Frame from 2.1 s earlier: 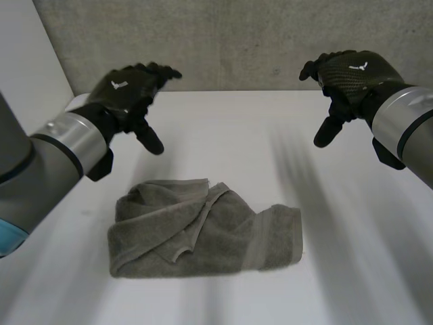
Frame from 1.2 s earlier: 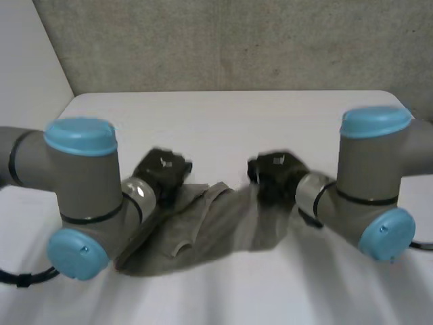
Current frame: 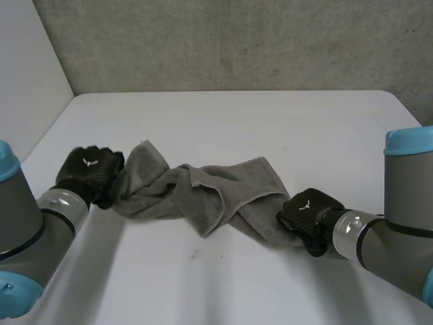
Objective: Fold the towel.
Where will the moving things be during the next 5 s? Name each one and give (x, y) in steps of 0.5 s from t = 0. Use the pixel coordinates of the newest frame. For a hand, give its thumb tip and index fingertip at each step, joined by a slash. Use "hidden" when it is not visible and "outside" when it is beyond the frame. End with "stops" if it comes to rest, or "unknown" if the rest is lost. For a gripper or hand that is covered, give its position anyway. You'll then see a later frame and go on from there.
gray towel: (206, 200) (206, 201) (207, 200) (206, 195) (202, 186) (209, 180) (219, 174) (228, 169) (227, 167) (223, 165) (220, 163)
left robot hand: (108, 204)/(120, 169) (197, 208)/(233, 158) (215, 196)/(237, 173) (188, 144)/(204, 124) (138, 74)/(154, 51) (116, 83)/(130, 61) (101, 112)/(114, 93) (86, 141)/(98, 125) (81, 148)/(92, 133) (78, 150)/(89, 136) (76, 152)/(86, 139)
right robot hand: (313, 251)/(279, 218) (313, 253)/(278, 217) (315, 249)/(282, 214) (299, 239)/(276, 200) (270, 227)/(260, 182) (277, 223)/(268, 180) (293, 221)/(282, 181) (309, 219)/(296, 182) (317, 212)/(305, 182) (324, 204)/(314, 183) (332, 196)/(323, 183)

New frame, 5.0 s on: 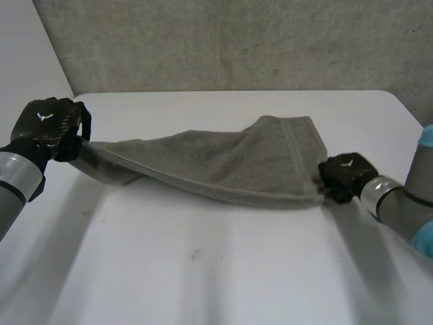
gray towel: (220, 163) (231, 173) (247, 196) (244, 180) (244, 182) (268, 184) (256, 186) (229, 186) (231, 187) (220, 187) (206, 191)
left robot hand: (76, 152)/(86, 139) (89, 164)/(101, 151) (107, 180)/(121, 167) (130, 148)/(141, 134) (123, 135)/(145, 83) (124, 152)/(147, 95) (119, 160)/(143, 101) (137, 177)/(163, 118) (196, 205)/(225, 152) (147, 188)/(169, 129) (135, 165)/(152, 104)
right robot hand: (332, 196)/(323, 183) (366, 183)/(355, 169) (382, 196)/(369, 183) (359, 162)/(349, 150) (371, 146)/(361, 99) (412, 186)/(402, 157) (302, 196)/(293, 181) (207, 216)/(192, 199) (296, 221)/(281, 193) (233, 175)/(219, 161) (198, 197)/(163, 156)

